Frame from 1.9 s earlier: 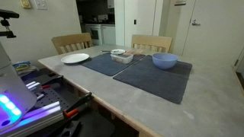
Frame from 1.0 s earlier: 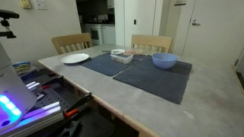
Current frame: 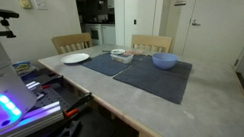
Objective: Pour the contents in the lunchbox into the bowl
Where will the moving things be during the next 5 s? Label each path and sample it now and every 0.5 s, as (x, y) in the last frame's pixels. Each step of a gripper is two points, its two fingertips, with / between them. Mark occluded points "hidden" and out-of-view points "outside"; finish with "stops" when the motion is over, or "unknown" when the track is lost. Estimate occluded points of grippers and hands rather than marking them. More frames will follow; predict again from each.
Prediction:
gripper: (100, 10)/(88, 6) (101, 19)/(90, 17) (108, 32)/(97, 29) (109, 40)/(99, 37) (107, 46)/(97, 42) (111, 49)/(102, 46) (112, 50)/(103, 47) (115, 51)/(106, 48) (116, 54)/(107, 51) (116, 55)/(108, 52) (116, 55)/(109, 53)

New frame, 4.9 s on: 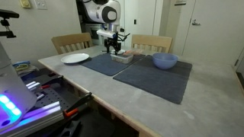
clear plastic lunchbox: (122, 58) (121, 57) (121, 57) (122, 55) (124, 50) (124, 47) (125, 45) (127, 42) (126, 38) (126, 39) (127, 36)
brown snack pieces: (121, 60) (120, 60) (120, 59) (121, 58) (122, 53) (122, 50) (123, 47) (124, 44) (124, 41) (125, 42) (128, 41)
gripper: (116, 55)/(108, 53) (114, 56)/(111, 55) (113, 55)/(112, 55) (115, 51)/(114, 51) (117, 46)/(116, 46) (116, 43)/(115, 43) (116, 41)/(115, 41) (118, 37)/(117, 37) (118, 33)/(117, 33) (118, 34)/(116, 33) (118, 32)/(117, 31)

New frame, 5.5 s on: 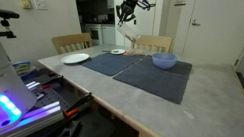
clear plastic lunchbox: (128, 33) (137, 33) (146, 32) (143, 31) (145, 30) (152, 29) (158, 29) (161, 28) (166, 25) (166, 23) (165, 21)
brown snack pieces: (131, 38) (140, 38) (149, 38) (145, 38) (147, 38) (153, 37) (158, 38) (161, 37) (164, 34) (163, 33) (162, 32)
gripper: (121, 27)/(120, 26) (131, 26)/(130, 25) (139, 26)/(137, 25) (136, 23)/(135, 22) (139, 21)/(138, 20) (147, 20)/(146, 19) (153, 19)/(153, 18) (156, 18)/(156, 17) (163, 15)/(162, 13) (164, 12)/(164, 10) (164, 10)/(164, 8)

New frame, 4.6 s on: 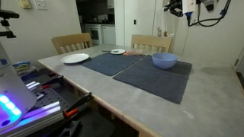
clear plastic lunchbox: (165, 23) (165, 21) (164, 19) (163, 17) (163, 14) (164, 12) (166, 10) (168, 9) (167, 8) (164, 8) (158, 14)
brown snack pieces: (163, 33) (161, 32) (160, 30) (158, 28) (158, 26) (158, 24) (161, 24) (164, 24) hidden hidden hidden
gripper: (165, 12)/(165, 10) (164, 10)/(164, 8) (164, 6)/(165, 4) (166, 2)/(167, 0) outside outside outside outside outside outside outside

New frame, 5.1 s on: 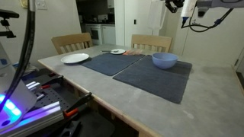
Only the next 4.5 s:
clear plastic lunchbox: (157, 15) (151, 19) (146, 25) (140, 32) (135, 39) (133, 47) (125, 55) (120, 58) (117, 58) (116, 59)
gripper: (159, 1)/outside (150, 7)/(150, 5) (142, 15)/(142, 13) (134, 24)/(133, 23) (127, 33)/(126, 32) (124, 42)/(123, 41) (116, 51)/(115, 51) (111, 55)/(110, 54) (109, 54)/(107, 54) (112, 51)/(104, 49)

